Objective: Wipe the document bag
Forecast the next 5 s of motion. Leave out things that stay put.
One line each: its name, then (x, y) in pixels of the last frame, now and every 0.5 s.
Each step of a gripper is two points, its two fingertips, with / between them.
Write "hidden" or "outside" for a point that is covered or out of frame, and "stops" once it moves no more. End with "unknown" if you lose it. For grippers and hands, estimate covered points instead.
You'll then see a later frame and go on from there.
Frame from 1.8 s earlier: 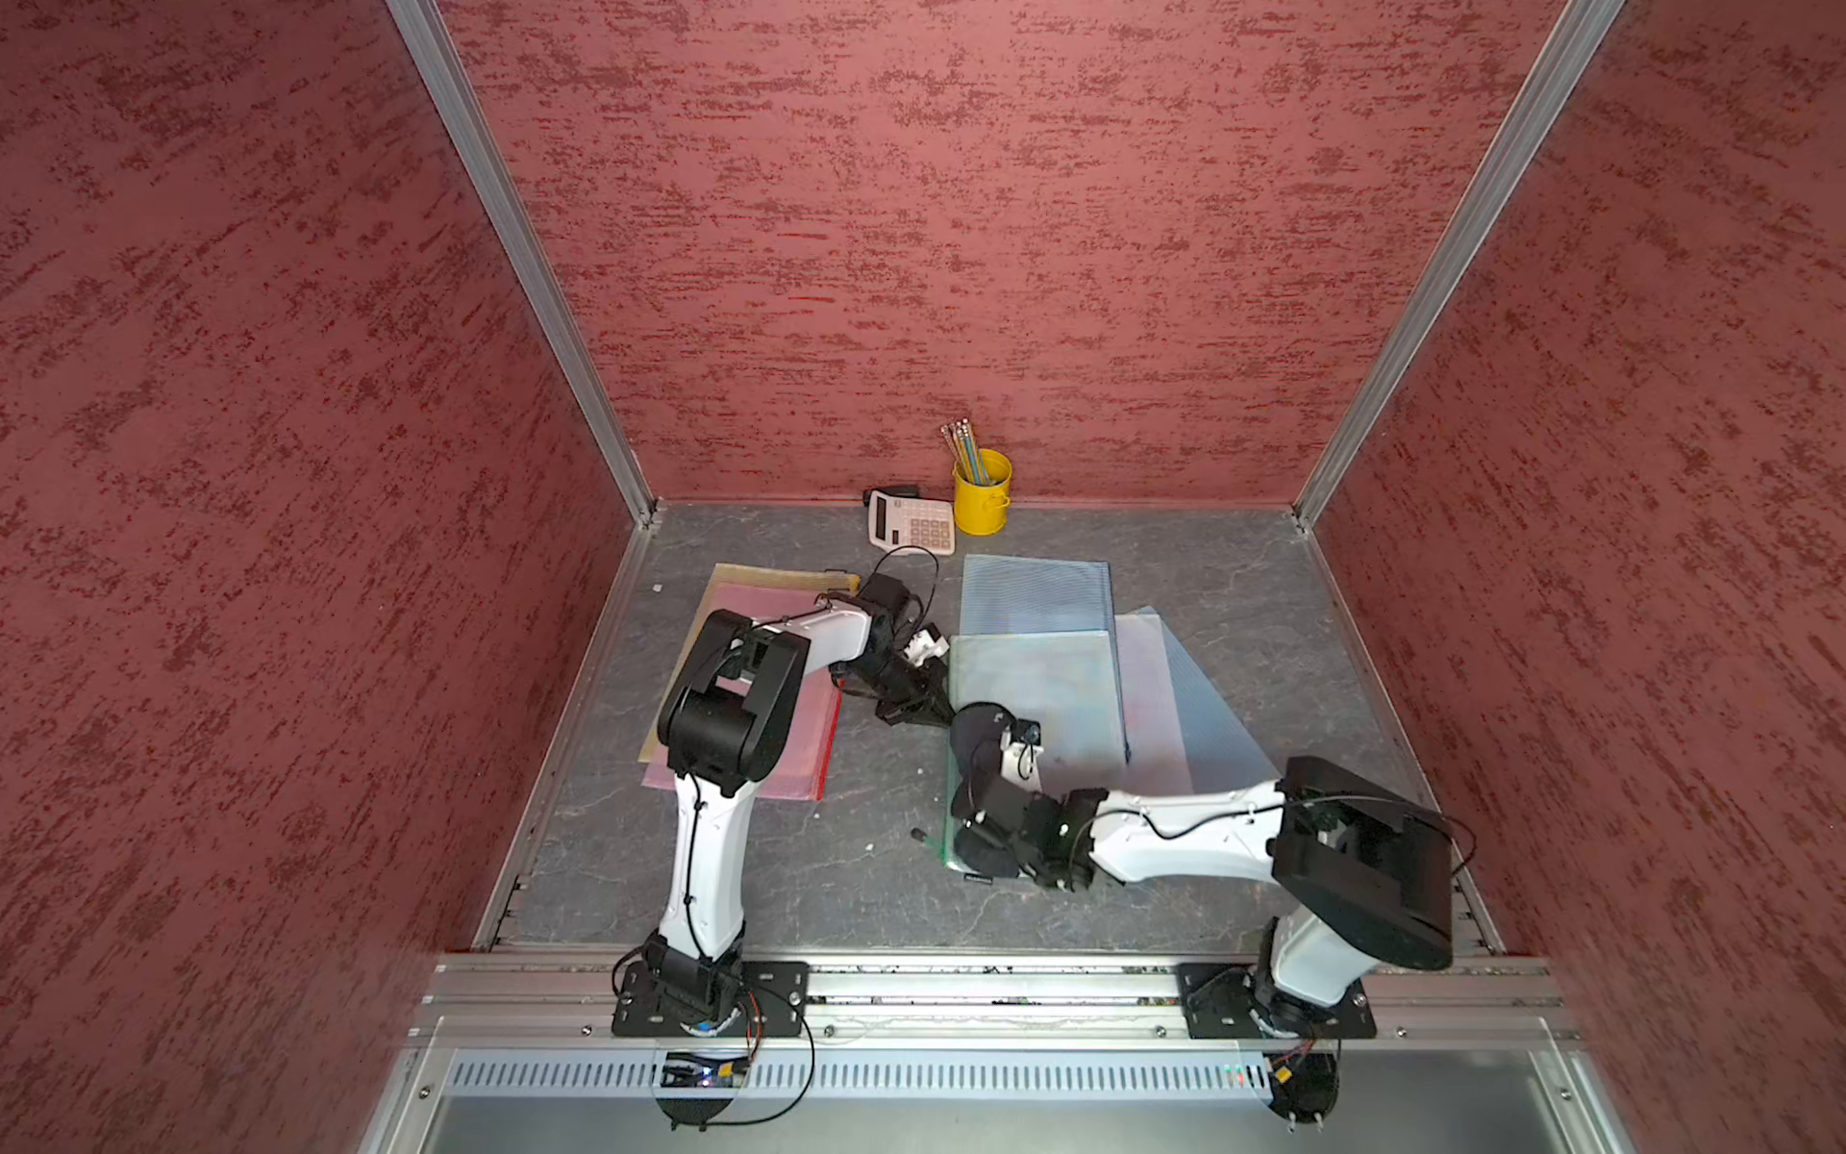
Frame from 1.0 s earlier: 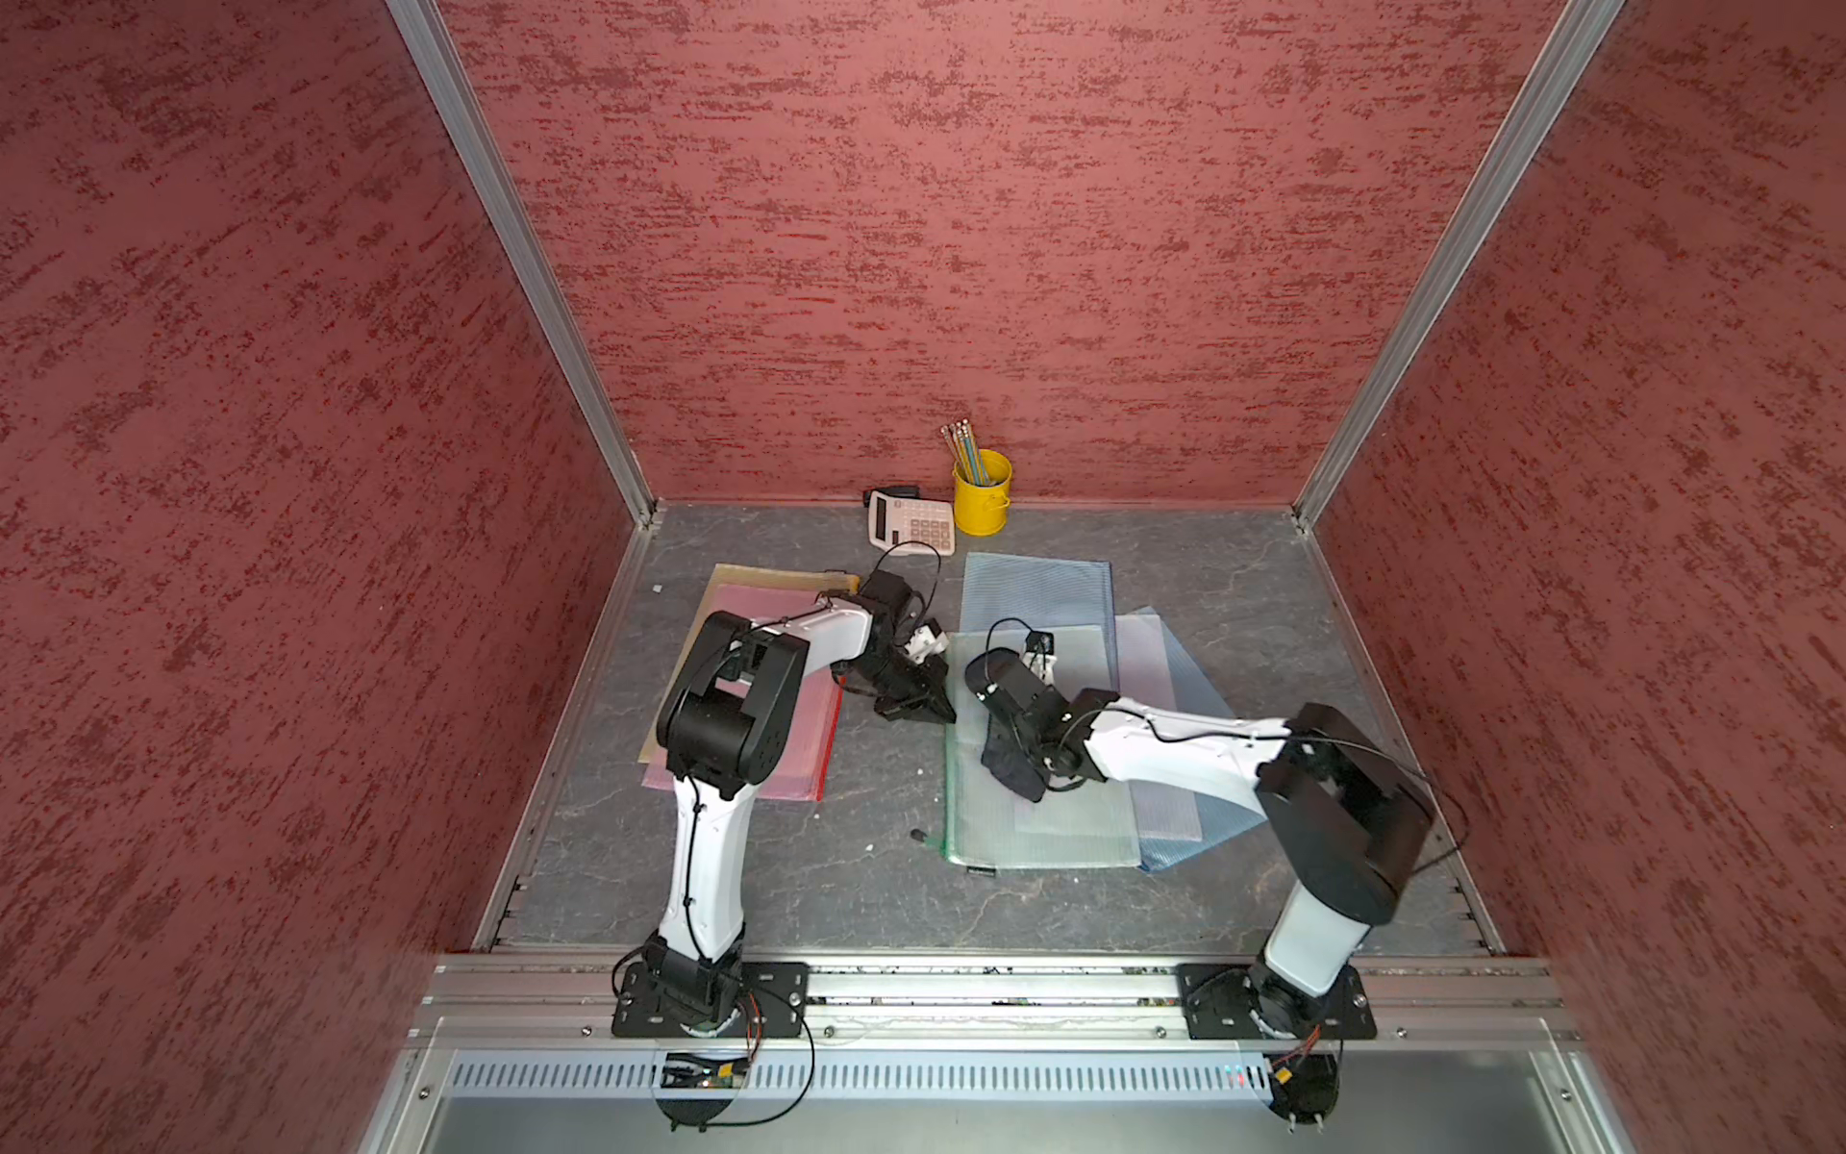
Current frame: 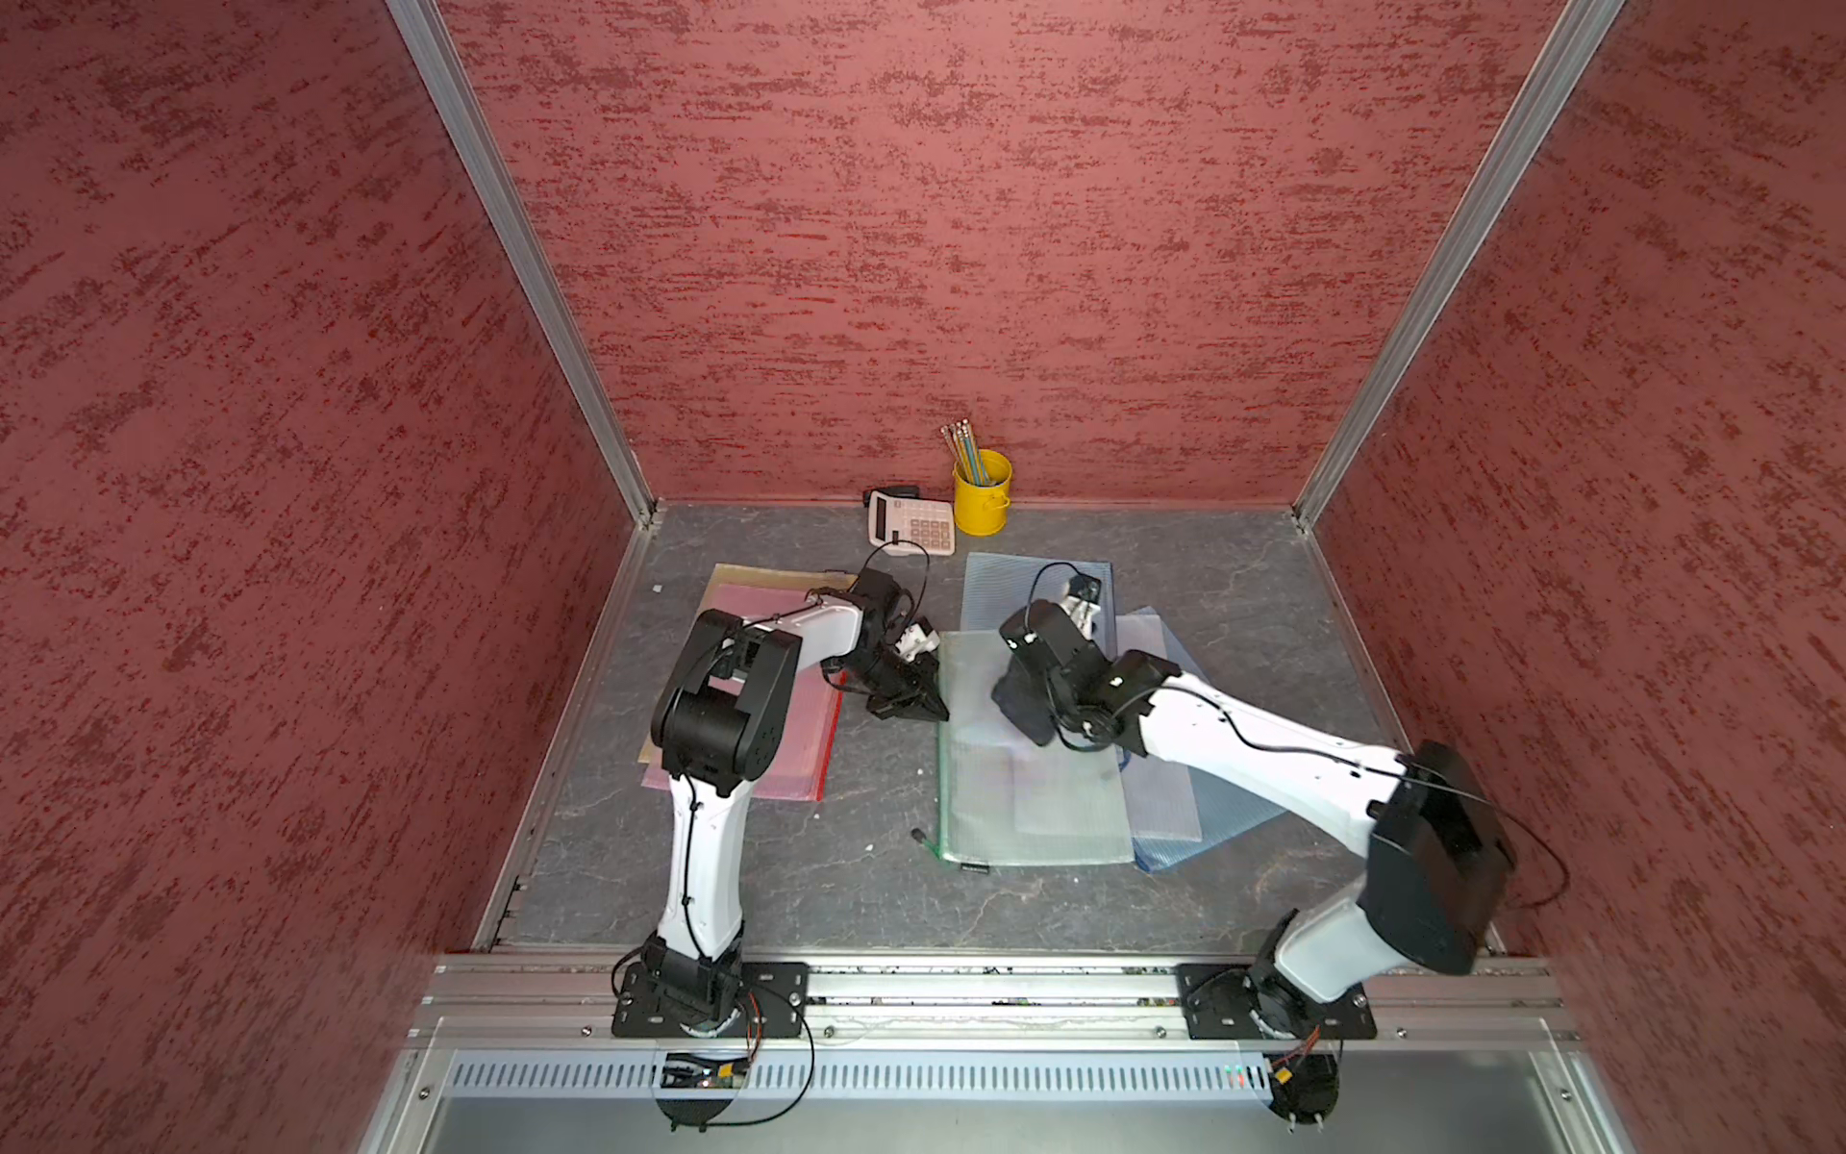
dark grey cloth: (1027, 695) (1045, 744) (1030, 753) (966, 701) (1023, 781) (977, 688) (1040, 753) (1027, 753) (992, 714) stops
robot's right gripper: (1029, 658)/(1034, 660) (1026, 745)/(1031, 746) (1062, 761)/(1067, 762) (984, 737)/(989, 737) (1051, 847)/(1056, 848) (978, 697)/(982, 698) (1046, 817)/(1051, 819) (962, 671)/(967, 672) (1047, 779)/(1052, 780) (954, 669)/(959, 670) (1009, 737)/(1014, 738)

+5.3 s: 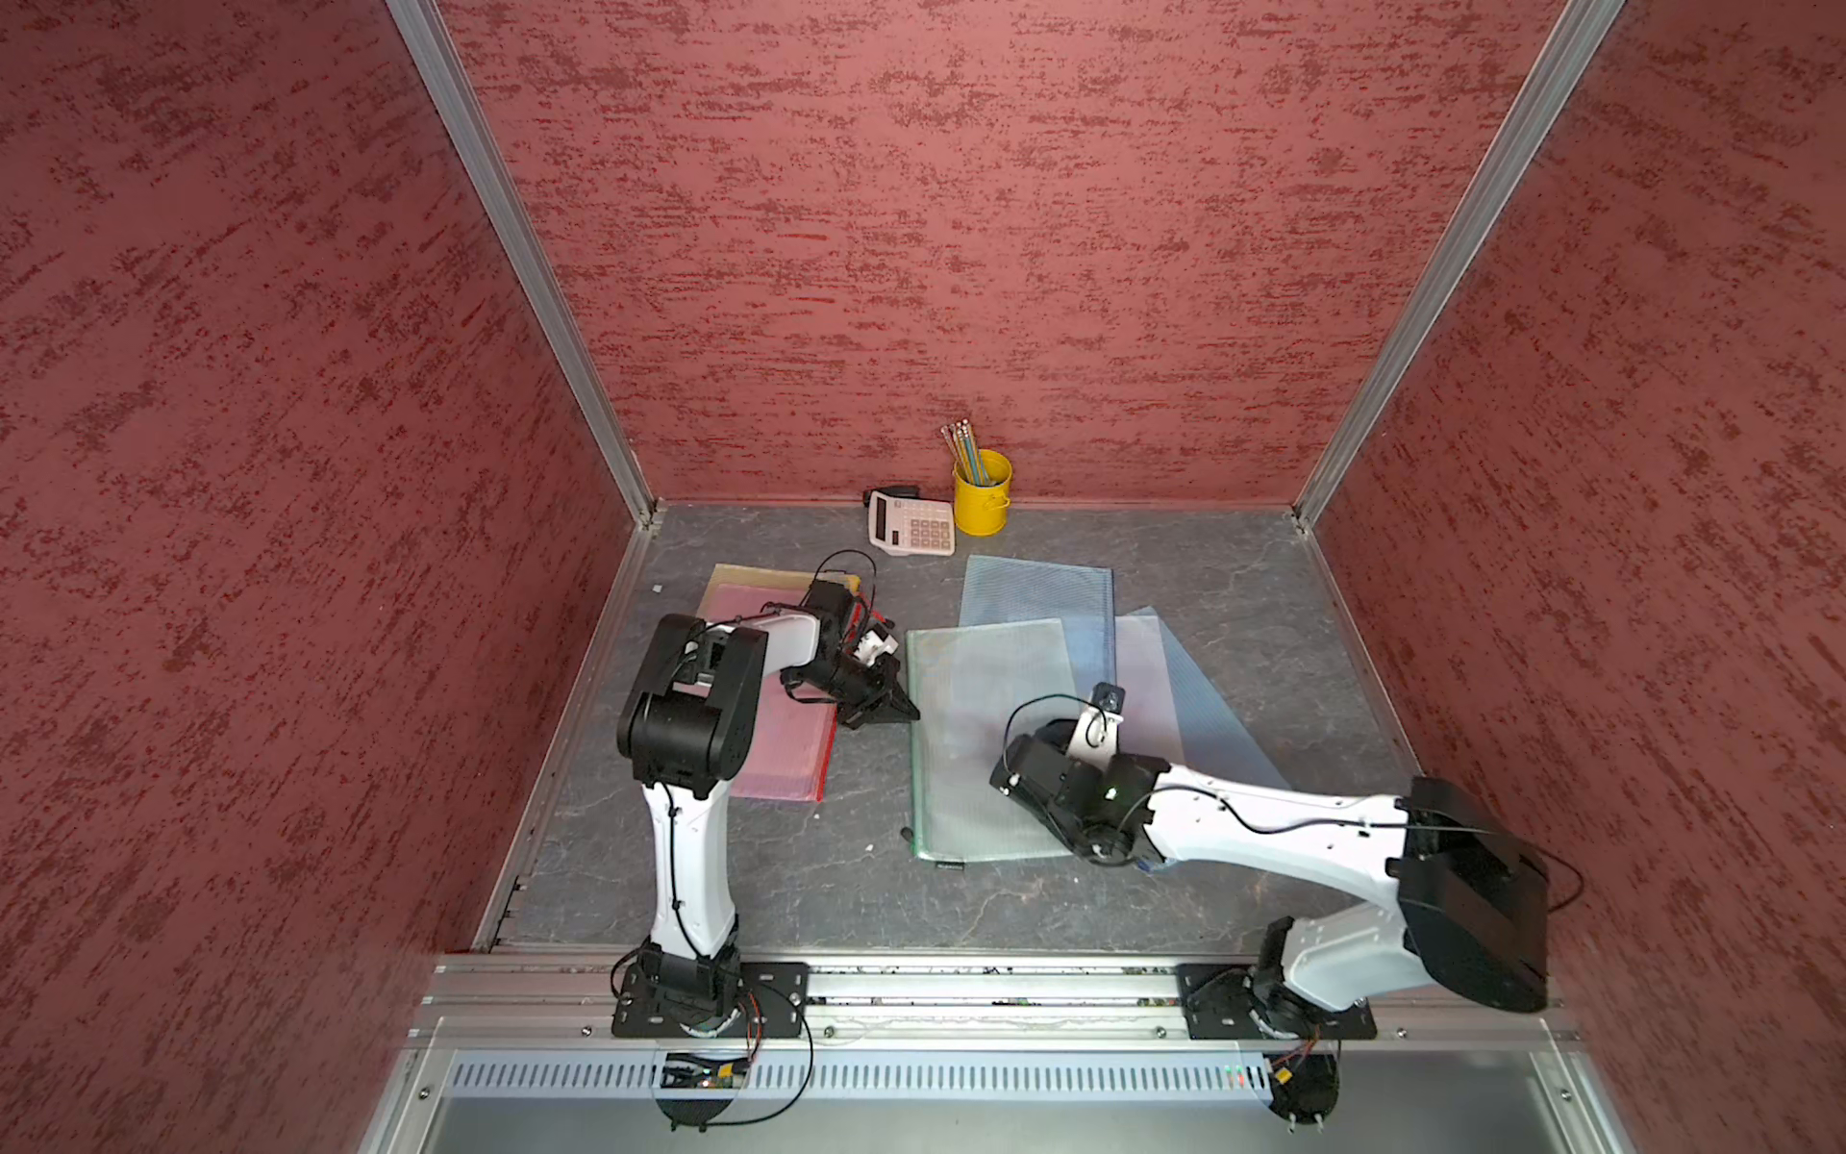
clear document bag with green zipper: (998, 739) (1010, 750) (1010, 758) (951, 747) (853, 723) (772, 704) (886, 757) (920, 776) stops
dark grey cloth: (1061, 765) (946, 681) (977, 660) (1024, 657) (1082, 665) (1136, 672) (1161, 664) (1144, 636) (1026, 696) (996, 717) (1002, 698)
robot's left gripper: (917, 718)/(919, 717) (924, 725)/(926, 724) (917, 726)/(918, 726) (926, 729)/(927, 729) (880, 687)/(882, 686) (841, 615)/(843, 616) (965, 741)/(989, 750) (919, 681)/(974, 674) (837, 677)/(889, 658) (862, 696)/(889, 686) (886, 676)/(887, 676)
robot's right gripper: (1066, 759)/(1070, 760) (972, 698)/(976, 700) (1081, 703)/(1086, 705) (1016, 648)/(1021, 649) (1162, 617)/(1167, 619) (1150, 636)/(1154, 637) (1176, 628)/(1181, 630) (1167, 607)/(1172, 608) (997, 680)/(1001, 679) stops

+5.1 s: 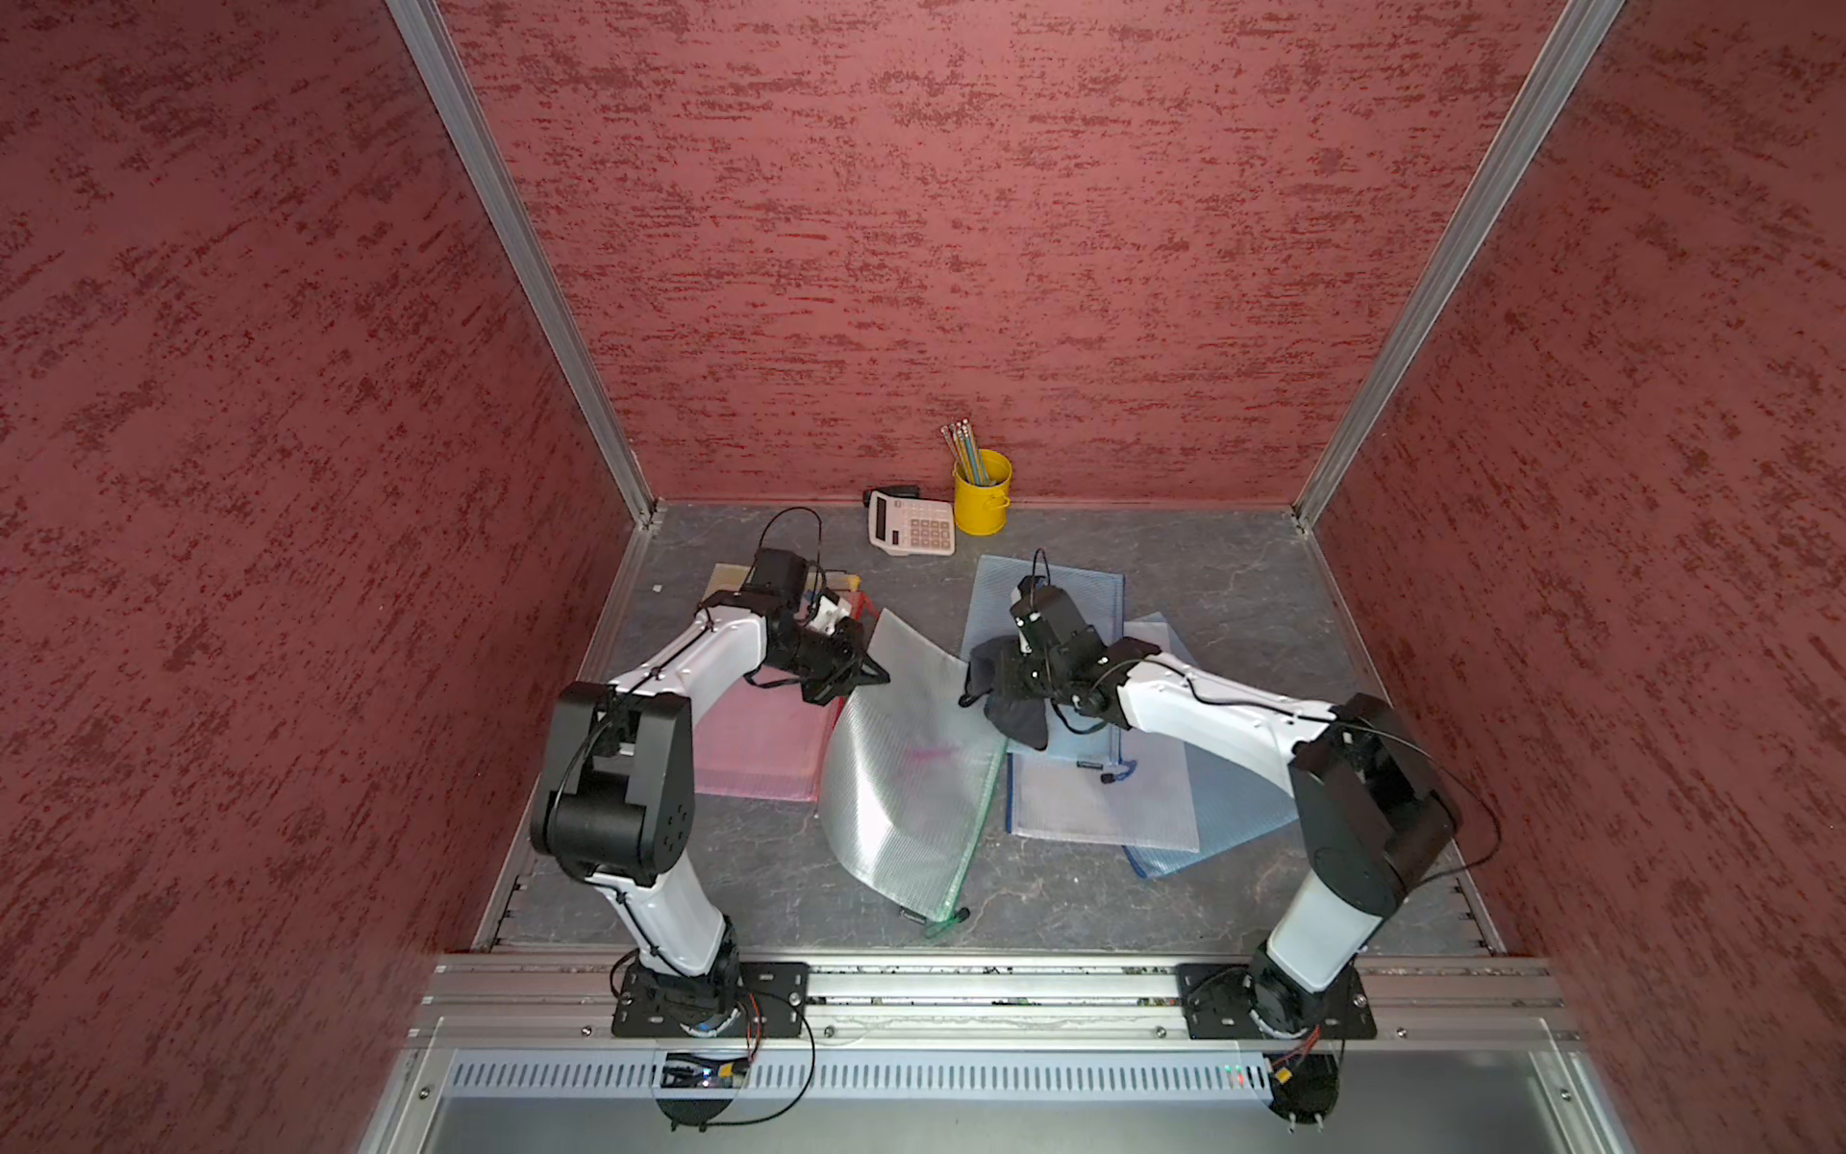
clear document bag with green zipper: (914, 767) (933, 778) (951, 788) stops
dark grey cloth: (1004, 692) (983, 721) (962, 750) (953, 733) (946, 704) (939, 711) (932, 718) (1015, 727) (920, 727) (923, 736) (949, 753)
robot's left gripper: (888, 680)/(889, 680) (906, 733)/(907, 732) (907, 726)/(908, 725) (900, 731)/(901, 730) stops
robot's right gripper: (1004, 666)/(1008, 665) (914, 707)/(918, 705) (950, 775)/(955, 775) (1014, 752)/(1019, 752) (971, 727)/(976, 727) (1064, 756)/(1069, 756) (943, 727)/(948, 726) (1049, 754)/(1053, 756) (921, 718)/(926, 717) (950, 758)/(955, 757) (1009, 761)/(1014, 761)

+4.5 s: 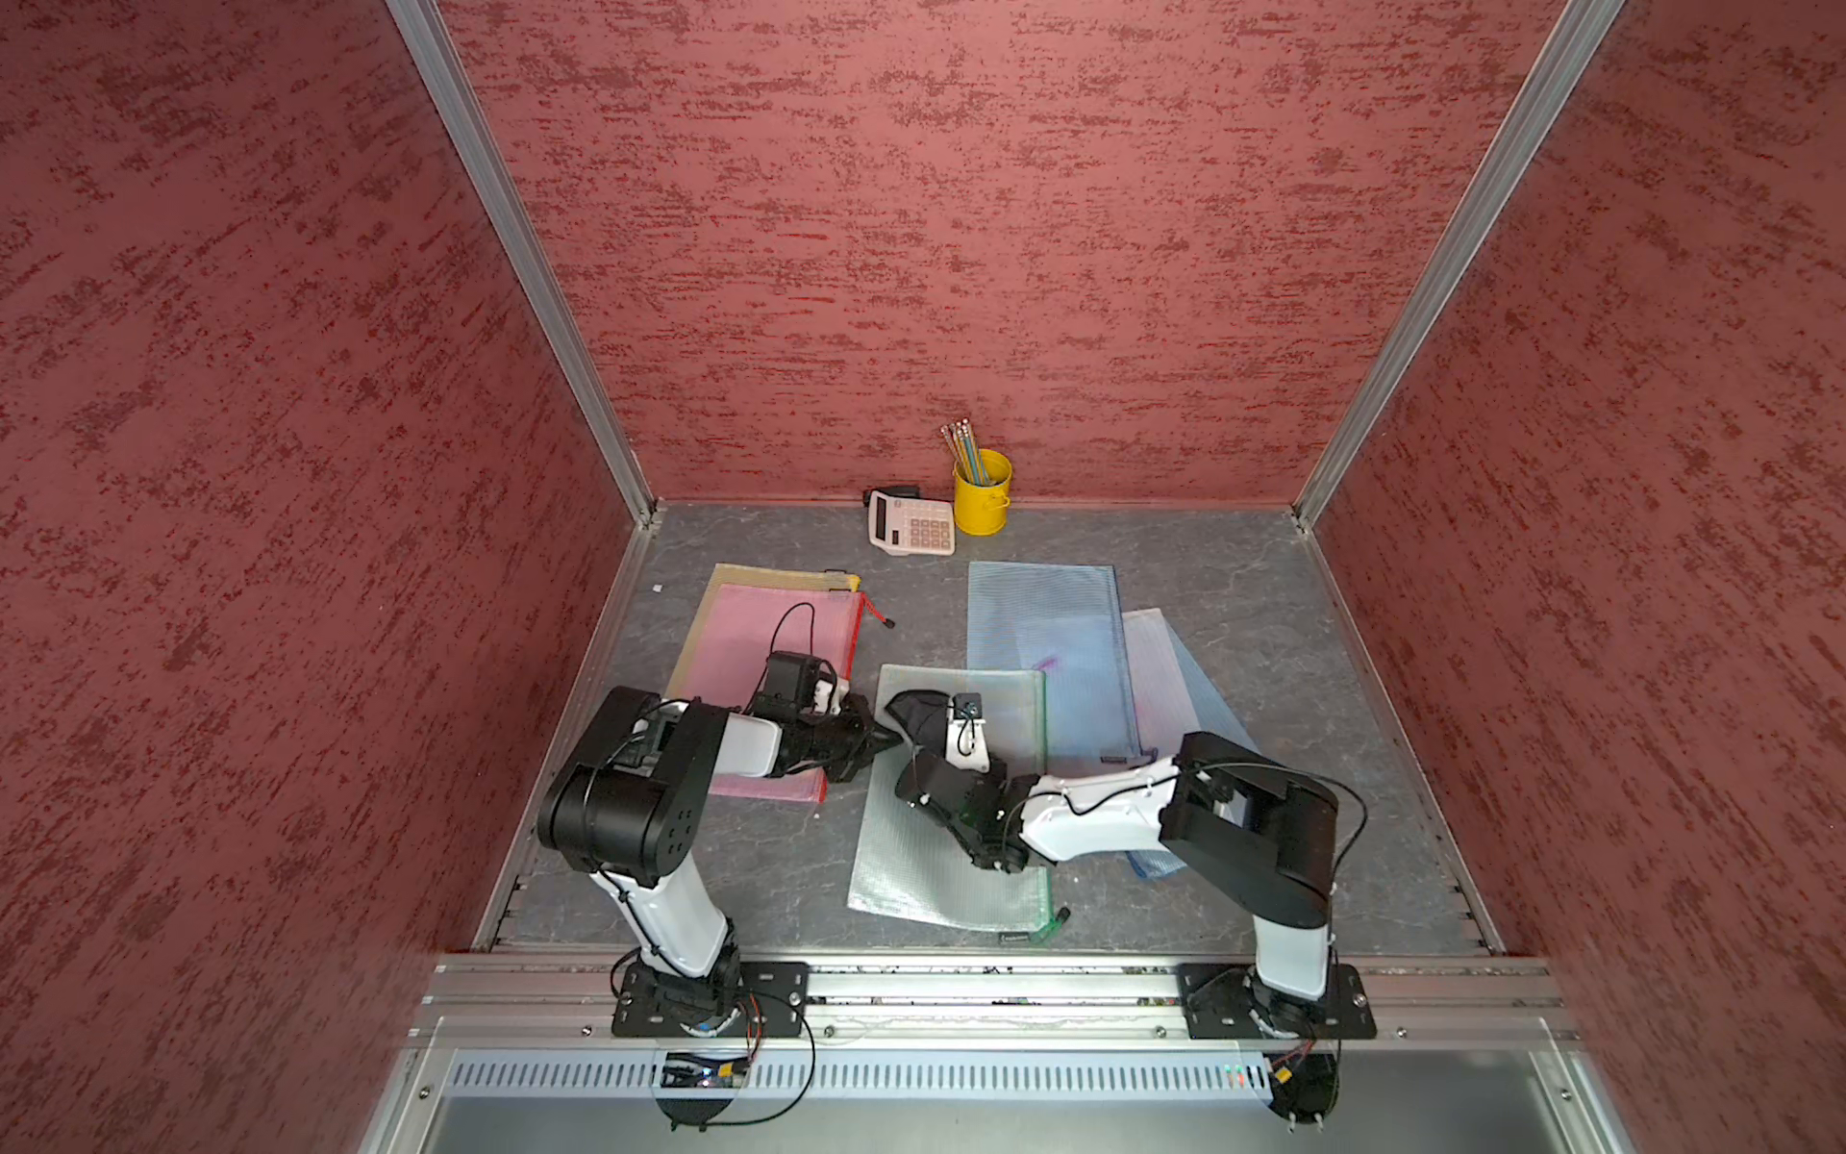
dark grey cloth: (923, 736) (949, 753) (913, 744) (937, 788) (945, 805) (945, 805) (953, 815) (964, 840) (948, 845) (936, 845) (939, 815)
robot's right gripper: (950, 758)/(954, 757) (1009, 761)/(1014, 761) (929, 771)/(934, 770) (910, 776)/(960, 760) (869, 735)/(909, 722) (921, 758)/(958, 747) (918, 749)/(932, 744) (918, 803)/(963, 786) (924, 807)/(974, 759) (929, 831)/(962, 772) (933, 817)/(948, 807)

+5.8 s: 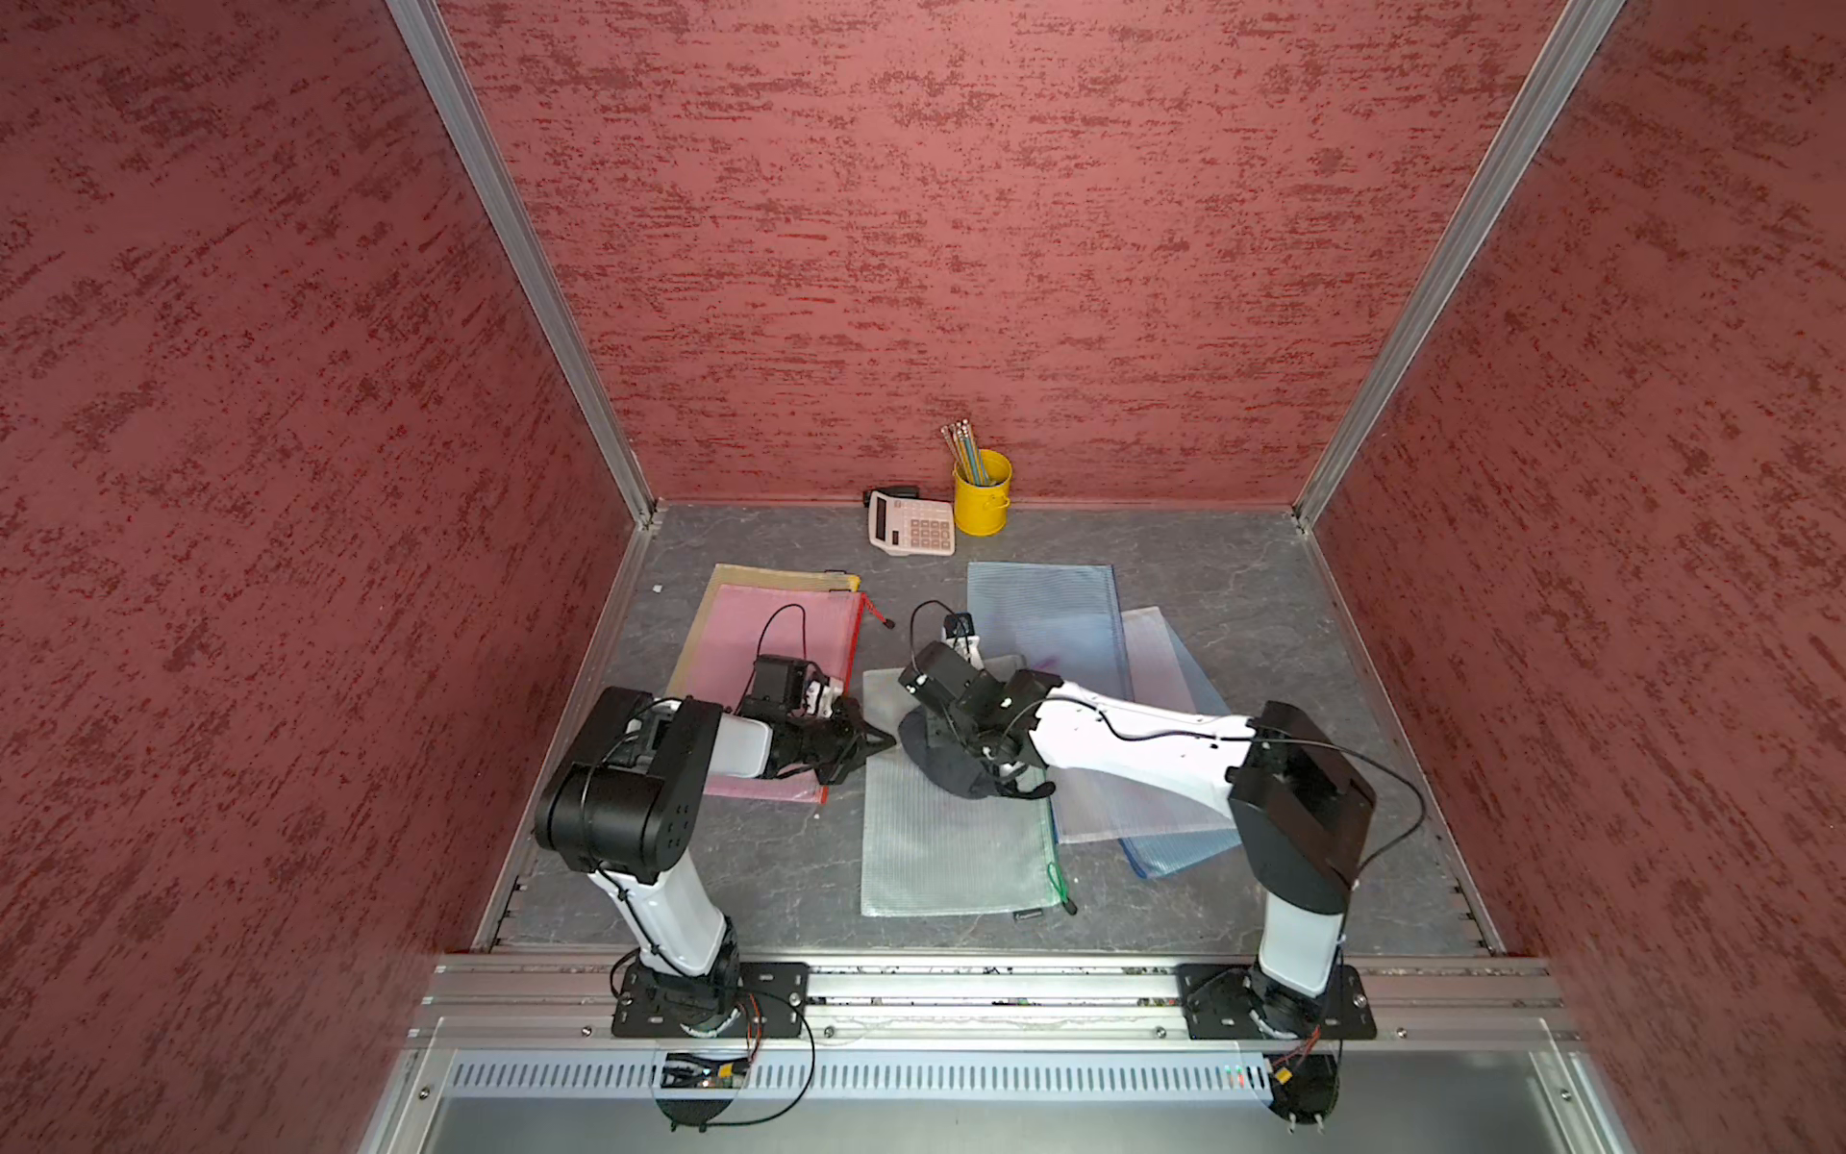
dark grey cloth: (949, 753) (937, 770) (926, 788) (936, 780) (1010, 805) (971, 801) (960, 828) (992, 811) (963, 814) (990, 917) (966, 822)
robot's right gripper: (947, 705)/(956, 704) (927, 783)/(968, 771) (899, 763)/(958, 741) (913, 792)/(964, 774) (972, 792)/(977, 791) (915, 795)/(920, 793) (932, 858)/(938, 857) (959, 764)/(965, 763) (929, 795)/(935, 793) (945, 909)/(951, 907) (956, 694)/(962, 694)

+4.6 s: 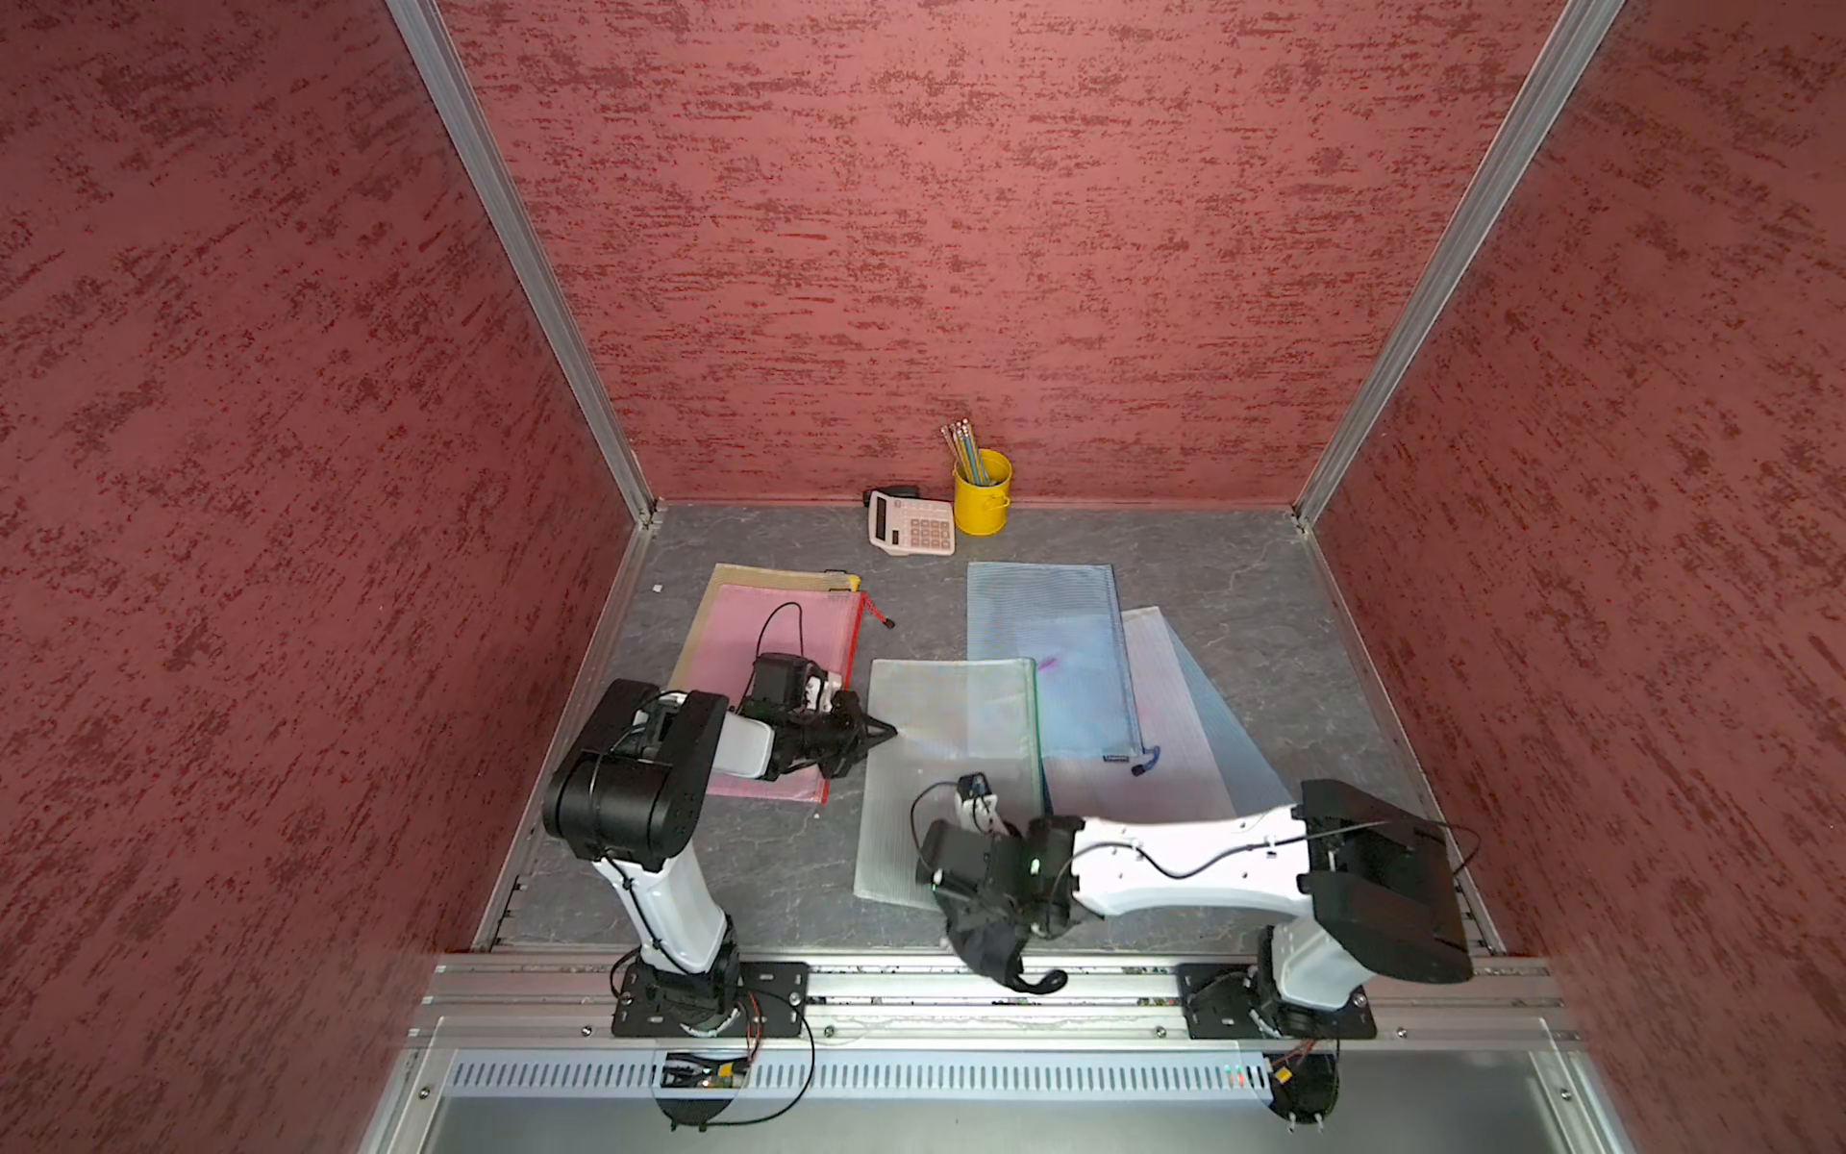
clear document bag with green zipper: (952, 785) (954, 790) (957, 797) (955, 801) (898, 765) (828, 718) (782, 698) stops
dark grey cloth: (995, 938) (959, 793) (1033, 711) (1000, 800) (1016, 772) (1053, 707) (1073, 704) (1125, 675) (1115, 699) stops
robot's left gripper: (894, 735)/(894, 734) (902, 737)/(903, 736) (902, 745)/(903, 744) (904, 746)/(905, 745) (881, 697)/(882, 696) (781, 660)/(783, 659) (722, 650)/(746, 641) (808, 599)/(852, 588) (949, 656)/(992, 637) (982, 638)/(1021, 614) (991, 613)/(1024, 589)
robot's right gripper: (969, 887)/(975, 886) (935, 696)/(940, 695) (1037, 658)/(1042, 658) (968, 712)/(973, 709) (1048, 676)/(1054, 675) (1058, 642)/(1064, 642) (1080, 631)/(1086, 631) (1136, 608)/(1142, 608) (1125, 644)/(1130, 645) (1108, 669)/(1113, 669) (1102, 667)/(1107, 667)

